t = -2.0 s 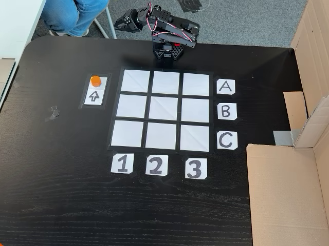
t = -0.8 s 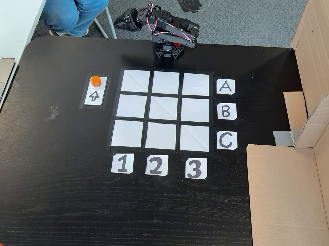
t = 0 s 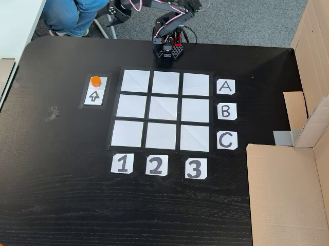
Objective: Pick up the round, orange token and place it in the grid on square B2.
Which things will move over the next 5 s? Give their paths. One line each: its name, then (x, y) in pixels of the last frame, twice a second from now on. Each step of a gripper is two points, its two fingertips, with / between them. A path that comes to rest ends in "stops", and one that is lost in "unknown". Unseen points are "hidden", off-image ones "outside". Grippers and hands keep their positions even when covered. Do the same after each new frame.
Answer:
round orange token: (96, 81) (96, 81) (96, 81) (96, 81) (96, 81) (96, 81) (96, 81) (96, 81) (93, 76) (97, 71) (133, 76)
gripper: (105, 26)/(98, 21) (100, 31)/(79, 25) (99, 42)/(72, 46) (96, 49)/(74, 62) (95, 60)/(80, 78) (100, 70)/(87, 91) (99, 74)/(85, 94) (100, 79)/(92, 92) (99, 79)/(96, 83) (96, 70)/(93, 73) (134, 76)/(134, 79)

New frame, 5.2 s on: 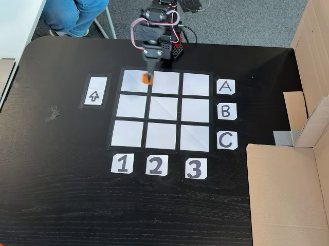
round orange token: (147, 78) (158, 90) (160, 100) (161, 104) stops
gripper: (149, 79)/(150, 82) (161, 87)/(162, 92) (161, 99)/(161, 103) (164, 100)/(164, 105) (164, 102)/(164, 108) (164, 96)/(162, 114) (147, 80)/(137, 84) (106, 34)/(103, 30) (111, 24)/(111, 24) stops

